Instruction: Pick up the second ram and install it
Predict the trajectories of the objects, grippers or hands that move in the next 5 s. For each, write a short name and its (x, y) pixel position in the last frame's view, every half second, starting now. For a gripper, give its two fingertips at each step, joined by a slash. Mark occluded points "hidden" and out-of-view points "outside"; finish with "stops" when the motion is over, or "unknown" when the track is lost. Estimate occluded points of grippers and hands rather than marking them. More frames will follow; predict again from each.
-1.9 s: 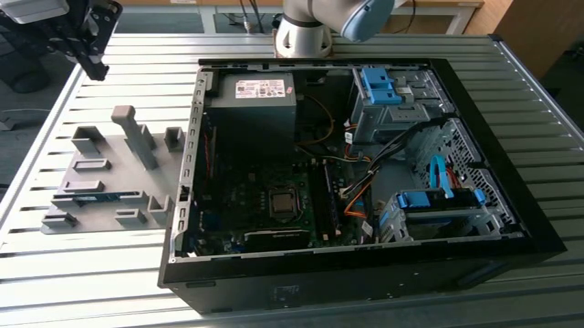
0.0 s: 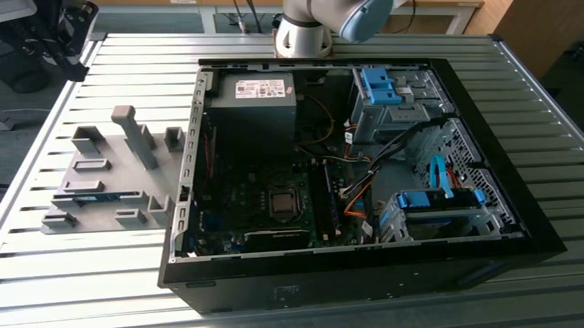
gripper: (83, 81)/(83, 81) (69, 85)/(69, 85) (62, 92)/(61, 92) (58, 100)/(57, 100) (56, 103)/(56, 103) (56, 103)/(56, 103) (56, 103)/(55, 103) (54, 103)/(53, 103) (53, 103)/(53, 103) (52, 103)/(51, 103) (42, 104)/(41, 104)

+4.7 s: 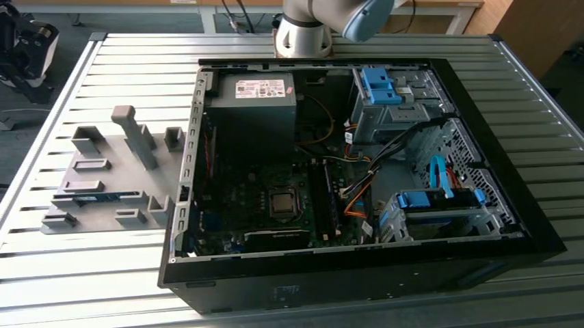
gripper: (48, 103)/(47, 103) (39, 105)/(38, 105) (35, 108)/(34, 108) stops

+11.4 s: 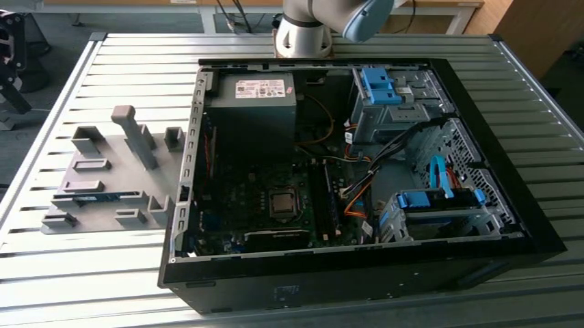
gripper: (26, 114)/(26, 115) (27, 116)/(27, 116) (31, 117)/(30, 117) (33, 117)/(33, 117) (33, 117)/(33, 117) (33, 117)/(33, 117) (33, 117)/(33, 118) (35, 120)/(35, 120) (37, 118)/(34, 124) (44, 116)/(32, 133) (47, 119)/(34, 138)

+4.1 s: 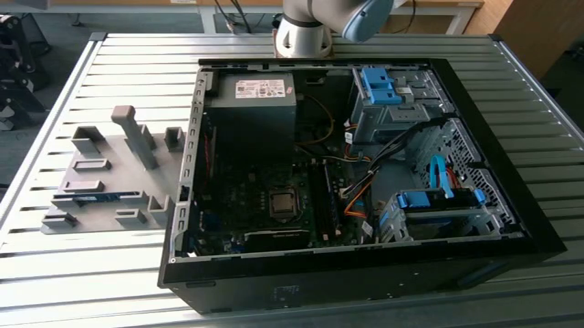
gripper: (39, 117)/(32, 126) (45, 116)/(32, 135) (47, 119)/(34, 138) (48, 119)/(35, 138) (48, 119)/(35, 139) (47, 120)/(34, 139) (46, 120)/(33, 139) (47, 121)/(34, 140) (50, 124)/(38, 143) (53, 128)/(41, 147) (56, 130)/(44, 149)

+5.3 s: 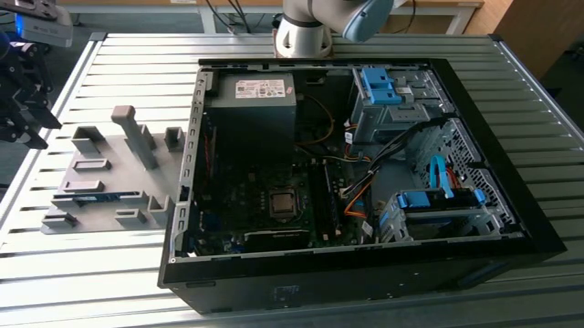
gripper: (56, 131)/(44, 150) (56, 131)/(44, 150) (56, 131)/(44, 150) (58, 133)/(46, 152) (62, 138)/(50, 157) (65, 143)/(53, 162) (68, 147)/(57, 165) (68, 147)/(57, 166) (70, 150)/(60, 169) (73, 154)/(63, 172) (74, 155)/(64, 173)

